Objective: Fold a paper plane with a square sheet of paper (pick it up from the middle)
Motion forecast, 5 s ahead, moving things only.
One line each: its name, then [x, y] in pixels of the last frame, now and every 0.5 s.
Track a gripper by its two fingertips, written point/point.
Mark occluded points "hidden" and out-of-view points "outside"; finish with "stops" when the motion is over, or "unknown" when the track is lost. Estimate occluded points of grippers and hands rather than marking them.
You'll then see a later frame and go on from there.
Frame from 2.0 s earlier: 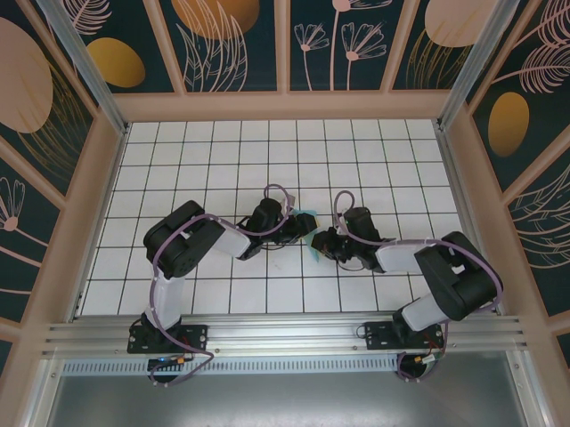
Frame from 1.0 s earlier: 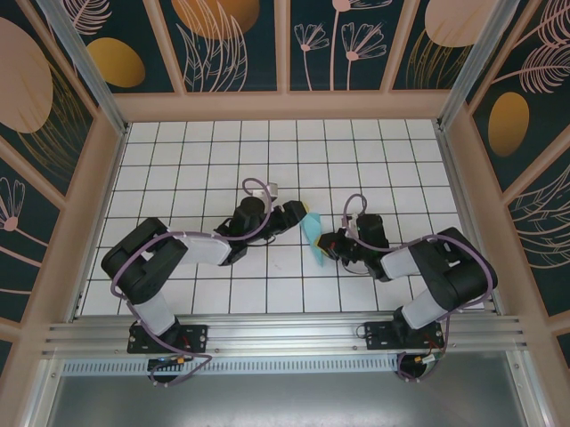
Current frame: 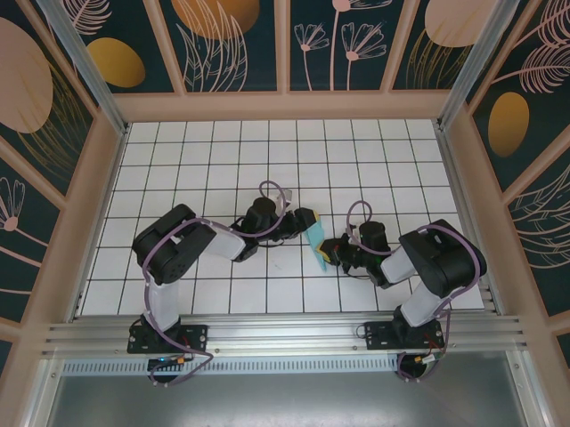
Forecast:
robot's right gripper: [317, 248]/[317, 248] [317, 248]/[317, 248] [317, 248]/[317, 248] [317, 250]/[318, 252] [318, 258]/[320, 260] [318, 260]/[320, 262] [320, 264]/[320, 265] [319, 264]/[320, 265] [318, 252]/[319, 253] [316, 260]/[317, 261] [317, 265]/[317, 266]

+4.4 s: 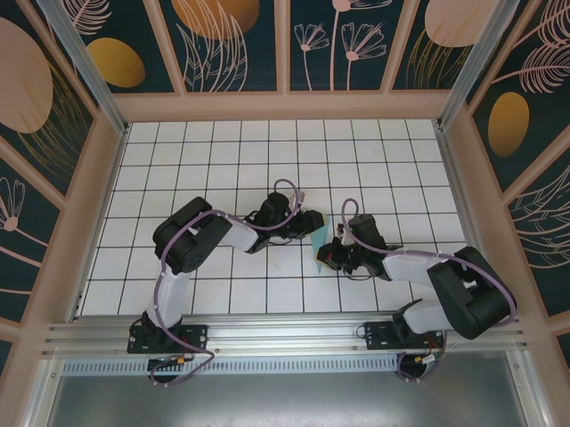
robot's left gripper: [318, 226]/[325, 222] [318, 227]/[326, 223] [319, 227]/[326, 223] [319, 227]/[326, 223] [319, 227]/[327, 222] [308, 213]/[317, 209] [308, 230]/[315, 227] [309, 229]/[317, 226] [306, 224]/[313, 222] [299, 213]/[307, 210] [293, 195]/[301, 193]
robot's right gripper: [316, 257]/[316, 257] [317, 265]/[317, 265] [316, 270]/[317, 270] [313, 252]/[313, 252] [314, 255]/[314, 255] [312, 259]/[312, 259] stops

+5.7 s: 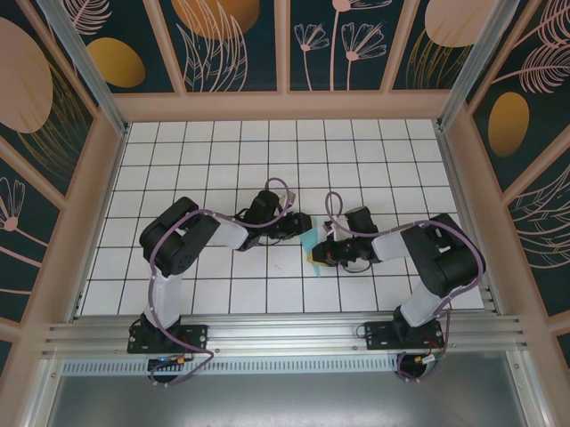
robot's left gripper: [307, 228]/[313, 225] [308, 227]/[313, 224] [308, 227]/[313, 224] [308, 226]/[313, 224] [308, 226]/[314, 223] [295, 212]/[301, 210] [291, 201]/[299, 198] [297, 216]/[305, 213] [307, 227]/[314, 224] stops
robot's right gripper: [309, 259]/[309, 259] [308, 266]/[309, 266] [313, 274]/[314, 274] [313, 257]/[314, 258] [310, 255]/[311, 256] [312, 261]/[313, 261] [312, 261]/[312, 261] [311, 260]/[312, 260] [311, 260]/[312, 260] [310, 261]/[310, 262] [312, 272]/[313, 272]

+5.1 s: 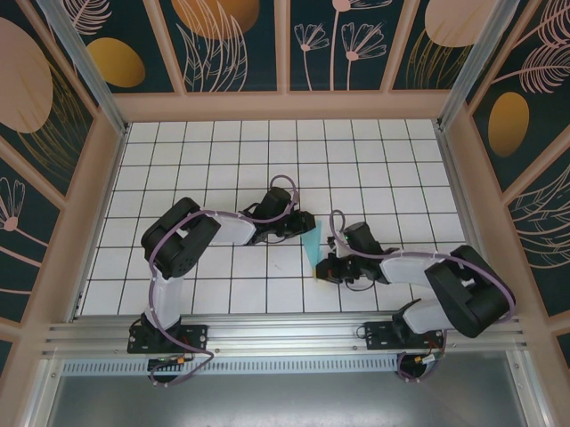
robot's left gripper: [308, 226]/[314, 224] [306, 223]/[316, 219] [288, 208]/[304, 202] [288, 230]/[305, 226] [294, 229]/[296, 229] stops
robot's right gripper: [314, 275]/[315, 275] [327, 262]/[327, 262] [339, 239]/[345, 242] [338, 232]/[344, 236] [335, 235]/[341, 239] [322, 238]/[331, 242] [306, 243]/[316, 246] [306, 244]/[315, 246] [308, 248]/[313, 249] [308, 249]/[313, 250] [306, 245]/[308, 245]

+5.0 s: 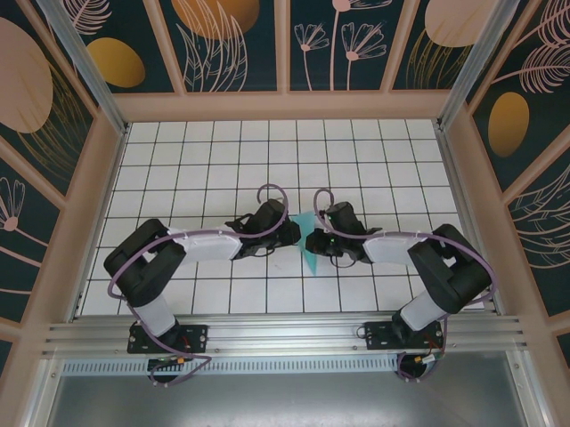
turquoise folded paper: [306, 238] [307, 228] [307, 219] stops
robot's left gripper: [292, 233]/[298, 232] [258, 213]/[273, 207] [238, 218]/[254, 210] [236, 221]/[253, 213] [237, 220]/[253, 212] [238, 222]/[255, 214] [238, 222]/[255, 214] [239, 221]/[256, 212] [239, 220]/[256, 212] [237, 218]/[254, 210] [207, 211]/[235, 199]
robot's right gripper: [307, 244]/[308, 245] [311, 222]/[314, 222] [306, 223]/[311, 223] [305, 224]/[310, 224] [304, 226]/[310, 226] [303, 225]/[309, 225] [304, 225]/[307, 224] [304, 223]/[311, 222] [301, 214]/[312, 213] [325, 180]/[340, 181] [400, 198]/[424, 208]

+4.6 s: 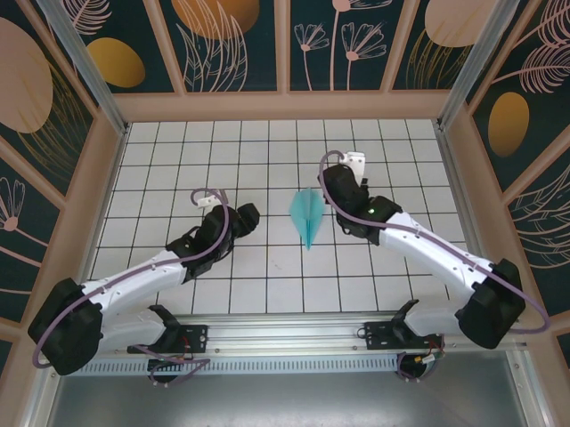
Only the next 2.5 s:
robot's left gripper: [233, 217]/[252, 208] [203, 211]/[232, 198] [187, 207]/[220, 198] [159, 213]/[191, 200] [150, 209]/[181, 199] [146, 200]/[178, 192]
robot's right gripper: [335, 178]/[353, 180] [403, 205]/[426, 215] [389, 200]/[412, 204] [386, 194]/[415, 199] stops

